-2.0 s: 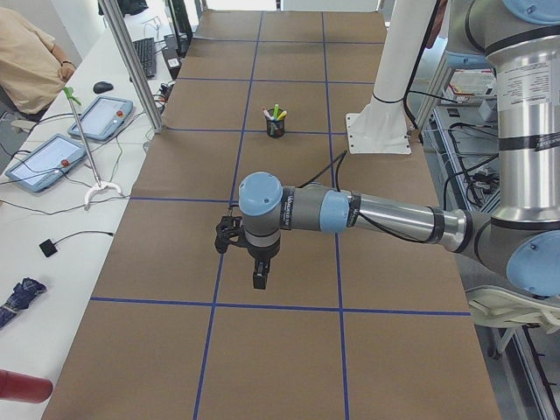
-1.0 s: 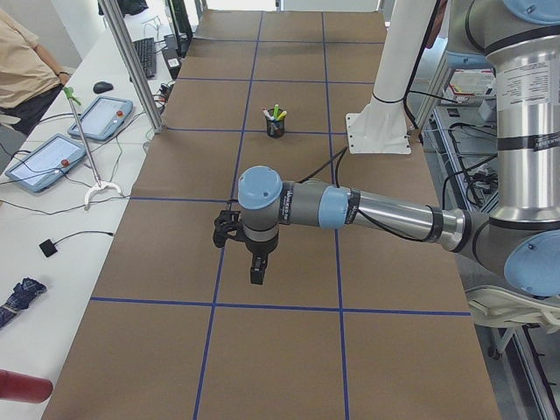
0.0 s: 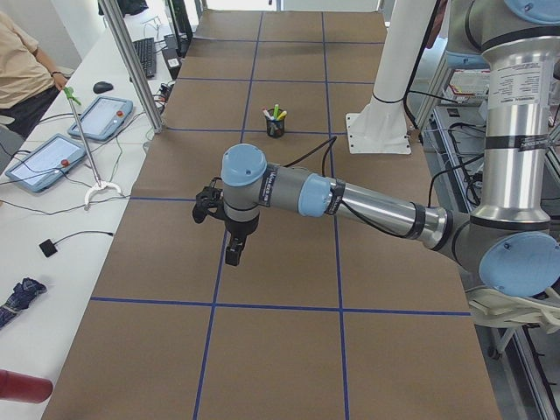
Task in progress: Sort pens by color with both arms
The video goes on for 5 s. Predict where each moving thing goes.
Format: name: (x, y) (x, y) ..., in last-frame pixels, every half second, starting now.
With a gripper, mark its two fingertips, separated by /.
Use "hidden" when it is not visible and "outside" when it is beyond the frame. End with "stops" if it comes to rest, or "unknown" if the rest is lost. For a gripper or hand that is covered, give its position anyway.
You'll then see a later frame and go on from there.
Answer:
robot's left gripper: (234, 261)/(245, 233) (222, 243)/(236, 217) (211, 218)/(226, 193) (212, 184)/(225, 162) (220, 157)/(228, 135) (236, 139)/(241, 119) (254, 128)/(255, 110) (268, 127)/(269, 110) (270, 130)/(272, 114) (268, 123)/(270, 112) (267, 123)/(269, 112)
robot's right gripper: (270, 5)/outside (262, 6)/(259, 0) (253, 15)/(248, 9) (247, 27)/(242, 21) (243, 40)/(239, 33) (244, 49)/(242, 42) (246, 58)/(247, 51) (249, 63)/(250, 55) (251, 66)/(251, 57) stops

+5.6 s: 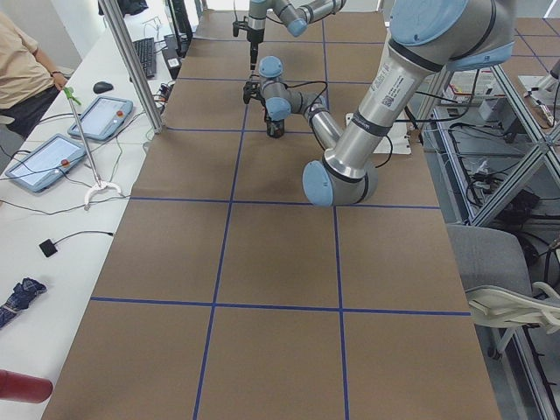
blue marker: (274, 123) (274, 123) (274, 121) (273, 115) (272, 110) (265, 102) (245, 93) (225, 84) (219, 86) (219, 93) (220, 98)
robot's left gripper: (268, 123)/(270, 114) (270, 122)/(271, 115) (270, 119)/(271, 116) (274, 113)/(274, 110) (272, 105)/(273, 101) (259, 97)/(260, 93) (242, 87)/(242, 83) (224, 82)/(223, 78) (217, 83)/(216, 79) (222, 93)/(221, 90) (221, 95)/(221, 93)
robot's right gripper: (252, 69)/(252, 60) (252, 69)/(252, 60) (252, 69)/(252, 60) (252, 69)/(252, 60) (252, 69)/(252, 60) (251, 68)/(251, 58) (247, 60)/(246, 50) (243, 46)/(241, 36) (242, 37)/(239, 28) stops

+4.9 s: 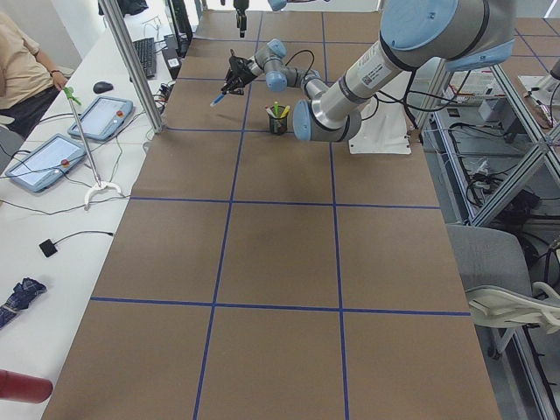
robot's left gripper: (222, 94)/(221, 93) (220, 94)/(219, 91) (224, 85)/(222, 76) (235, 84)/(233, 70) (241, 92)/(244, 78) (237, 112)/(243, 97) (233, 137)/(243, 121) (225, 153)/(238, 137) stops
robot's right gripper: (242, 37)/(239, 28) (242, 38)/(239, 29) (243, 40)/(240, 31) (242, 41)/(239, 32) (241, 42)/(239, 34) (240, 52)/(240, 43) (244, 68)/(246, 59) (252, 86)/(255, 75) (263, 103)/(265, 91) (266, 107)/(266, 102) (264, 109)/(264, 105)

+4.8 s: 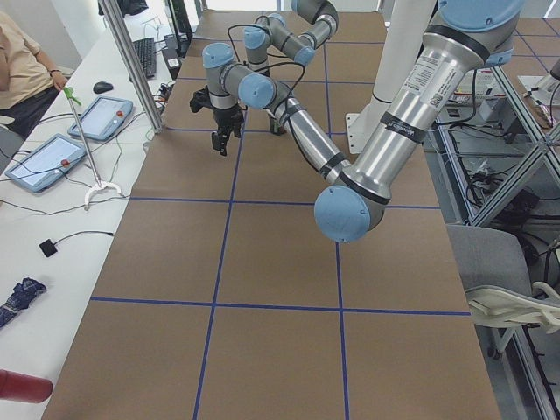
robot's right gripper: (265, 108)/(265, 104) (264, 110)/(264, 105) (265, 110)/(265, 106) (266, 110)/(266, 107) (261, 101)/(261, 98) (251, 81)/(252, 78) (234, 69)/(235, 67) (213, 71)/(214, 69) (205, 77)/(207, 75) (210, 82)/(211, 80) (218, 88)/(219, 86)

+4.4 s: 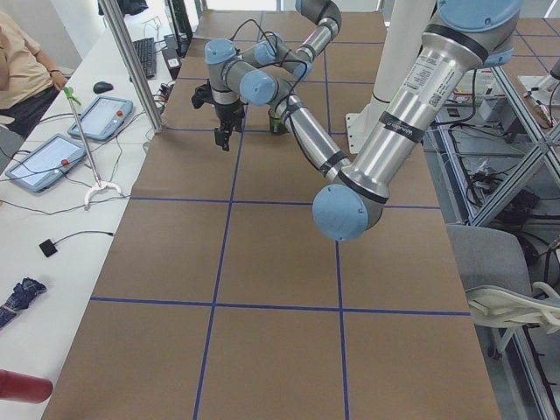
robot's left gripper: (227, 150)/(239, 133) (227, 149)/(238, 132) (226, 149)/(238, 132) (226, 149)/(238, 132) (227, 147)/(237, 129) (237, 138)/(243, 120) (246, 129)/(251, 112) (247, 119)/(251, 104) (253, 106)/(257, 94) (266, 97)/(269, 88) (273, 102)/(275, 95)
robot's right gripper: (208, 79)/(209, 77) (215, 86)/(217, 85) (223, 91)/(225, 88) (224, 92)/(227, 86) (222, 90)/(226, 83) (221, 83)/(227, 75) (225, 70)/(229, 60) (226, 54)/(228, 46) (223, 41)/(224, 35) (222, 37)/(224, 31) (222, 36)/(223, 31)

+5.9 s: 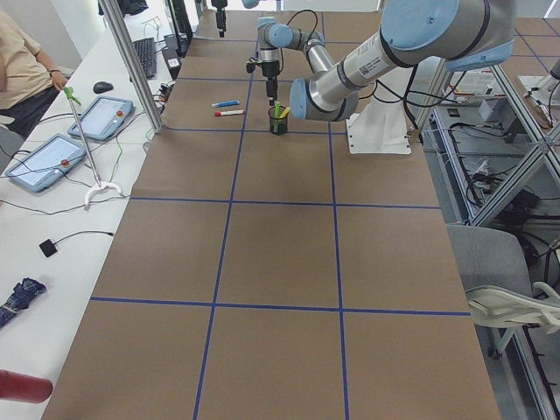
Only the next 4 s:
green marker: (277, 116) (277, 116) (277, 116) (277, 116) (277, 116) (277, 115) (277, 107) (277, 100) (272, 91)
robot's left gripper: (272, 106)/(275, 101) (274, 106)/(277, 102) (274, 108)/(277, 103) (275, 109)/(277, 105) (275, 108)/(276, 106) (277, 106)/(277, 105) (278, 101)/(279, 100) (277, 93)/(277, 92) (271, 81)/(272, 80)

